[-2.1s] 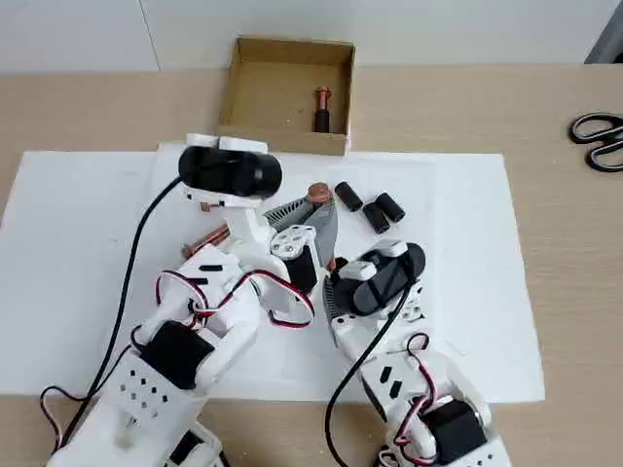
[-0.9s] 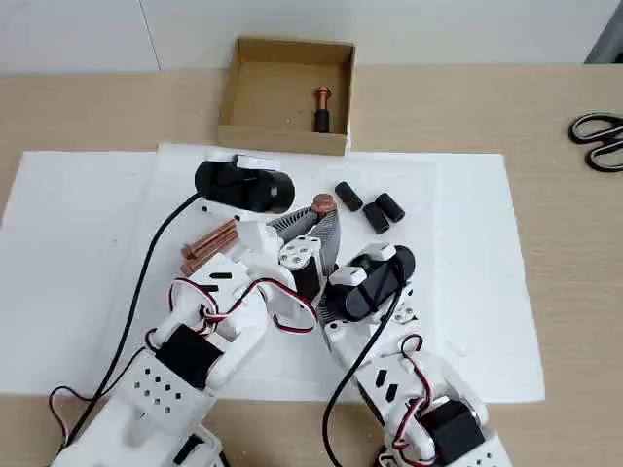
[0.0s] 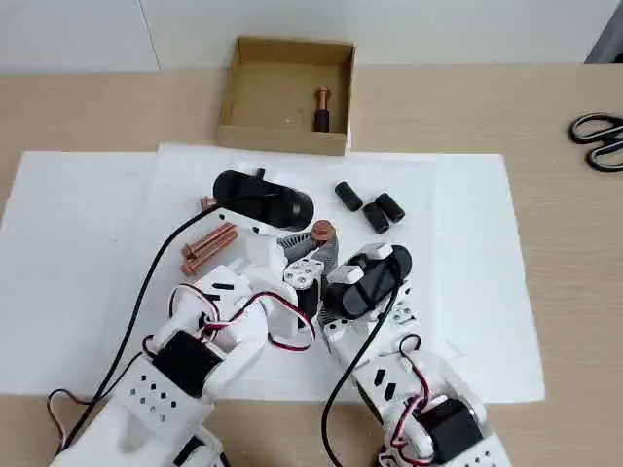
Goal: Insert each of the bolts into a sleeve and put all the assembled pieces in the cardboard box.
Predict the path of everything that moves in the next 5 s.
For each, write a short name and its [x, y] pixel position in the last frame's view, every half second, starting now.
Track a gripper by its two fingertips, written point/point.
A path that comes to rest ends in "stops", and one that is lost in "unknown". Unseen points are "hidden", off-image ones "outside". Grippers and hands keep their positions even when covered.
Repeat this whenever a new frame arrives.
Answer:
copper bolt: [327, 260] [331, 275] [339, 281] [368, 272] hidden hidden hidden hidden hidden [302, 109] [302, 109]
black sleeve: hidden hidden [340, 283] [367, 273] hidden hidden hidden hidden hidden [302, 121] [302, 121]
left gripper: [315, 235]/[334, 238] [319, 255]/[341, 260] [275, 245]/[309, 249] [181, 236]/[219, 236] [127, 238]/[166, 237] [127, 256]/[165, 255] [127, 257]/[166, 256] [129, 259]/[166, 259] stops
right gripper: [321, 286]/[343, 277] [324, 286]/[346, 277] [328, 282]/[350, 275] [360, 251]/[383, 246] [365, 158]/[385, 152] [299, 91]/[318, 86] [295, 113]/[314, 108] [307, 106]/[329, 101] [318, 100]/[345, 95] [335, 105]/[365, 101] [358, 127]/[392, 124]

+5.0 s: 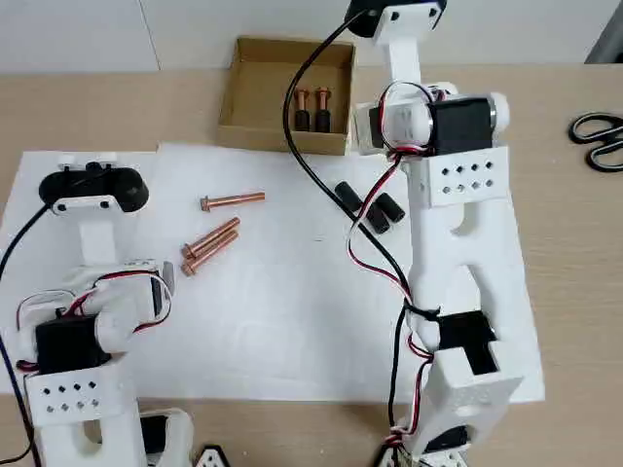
black sleeve: [390, 206] [390, 206] [390, 207] [391, 209] [399, 212] [401, 229] [391, 263] [389, 265] [390, 264] [392, 264] [397, 268]
black sleeve: [376, 218] [376, 218] [373, 219] [362, 224] [346, 233] stops
left gripper: [131, 262]/[167, 263] [132, 262]/[168, 264] [135, 267]/[171, 270] [137, 271]/[173, 274] [137, 271]/[173, 274] [137, 271]/[173, 274] [137, 271]/[173, 274] [137, 271]/[173, 274] [137, 270]/[173, 273] [142, 252]/[178, 250] [174, 199]/[208, 184]
right gripper: [358, 127]/[392, 124] [366, 175]/[398, 171] [375, 201]/[403, 196] [377, 207]/[401, 201] [387, 208]/[404, 203] [389, 222]/[408, 217] [380, 263]/[400, 256] [379, 265]/[399, 258] [379, 264]/[399, 258] [382, 265]/[402, 258] [386, 269]/[407, 261]

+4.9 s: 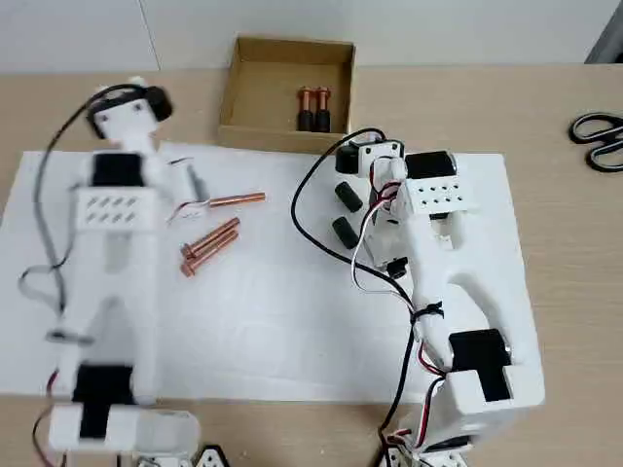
copper bolt: [233, 201] [233, 201] [233, 200] [233, 199] [235, 192] [239, 177] [239, 163] [257, 162] [283, 179] [309, 196] [330, 212]
left gripper: [167, 197]/[202, 185] [202, 207]/[228, 183] [205, 207]/[224, 186] [208, 206]/[221, 189] [212, 197]/[222, 182] [216, 175]/[228, 161] [225, 151]/[241, 143] [243, 143]/[262, 138] [271, 158]/[289, 155] [298, 174]/[317, 173] [319, 188]/[337, 188]
right gripper: [386, 269]/[407, 261] [386, 269]/[407, 261] [386, 269]/[407, 261] [386, 269]/[407, 261] [386, 269]/[407, 261] [386, 269]/[407, 261] [387, 267]/[409, 259] [405, 251]/[428, 244] [381, 260]/[404, 252] [357, 268]/[379, 261] [343, 273]/[364, 266]

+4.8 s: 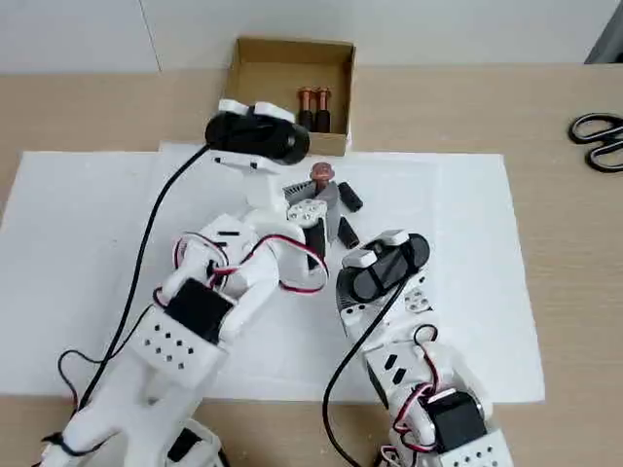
copper bolt: [325, 206] [337, 220] [345, 223] [350, 229] [352, 243] [353, 259] [353, 272] [353, 277] [377, 269] hidden hidden
black sleeve: hidden hidden hidden hidden hidden hidden hidden [352, 276] [376, 268] hidden hidden
left gripper: [314, 183]/[333, 183] [325, 196]/[344, 195] [336, 198]/[355, 198] [340, 204]/[360, 204] [342, 219]/[363, 222] [342, 236]/[362, 241] [338, 248]/[361, 259] [309, 255]/[347, 268] [231, 247]/[270, 259] [189, 240]/[222, 252] [183, 242]/[217, 253]
right gripper: [343, 273]/[364, 266] [344, 272]/[365, 266] [344, 272]/[365, 266] [344, 273]/[365, 266] [344, 273]/[365, 267] [343, 274]/[364, 267] [343, 274]/[364, 268] [342, 274]/[364, 268] [365, 264]/[387, 259] [364, 224]/[386, 219] [337, 168]/[357, 163]

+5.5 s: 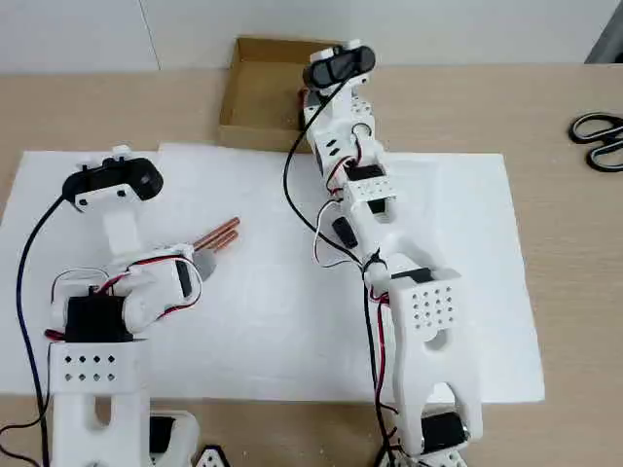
black sleeve: hidden hidden [349, 197] [349, 197] [349, 197] [347, 197] [364, 185] [385, 195] [387, 240] [384, 272] [383, 272]
right gripper: [311, 113]/[328, 107] [321, 111]/[343, 105] [332, 108]/[358, 103] [336, 149]/[365, 141] [334, 187]/[362, 178] [336, 197]/[356, 190] [354, 183]/[372, 177] [373, 194]/[393, 188] [375, 240]/[395, 233] [373, 272]/[393, 264] [372, 272]/[393, 264]

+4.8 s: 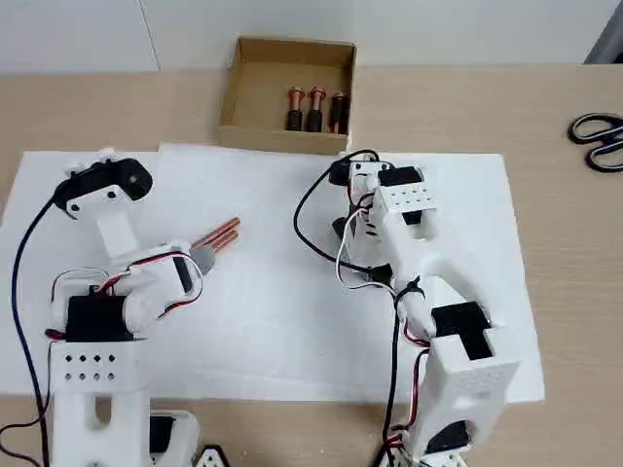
black sleeve: [382, 273] [386, 269] [391, 256] stops
copper bolt: [209, 253] [210, 253] [210, 253] [210, 253] [210, 253] [210, 253] [212, 253] [217, 250] [225, 250] [233, 260] [238, 263]
left gripper: [177, 243]/[211, 249] [175, 245]/[209, 252] [173, 232]/[206, 231] [180, 223]/[215, 218] [188, 225]/[221, 235] [193, 225]/[215, 252] [200, 244]/[218, 264] [205, 246]/[216, 260] [208, 244]/[213, 260] [215, 251]/[215, 268] [220, 254]/[220, 272]
right gripper: [371, 273]/[391, 266] [375, 269]/[395, 262] [379, 256]/[400, 249] stops

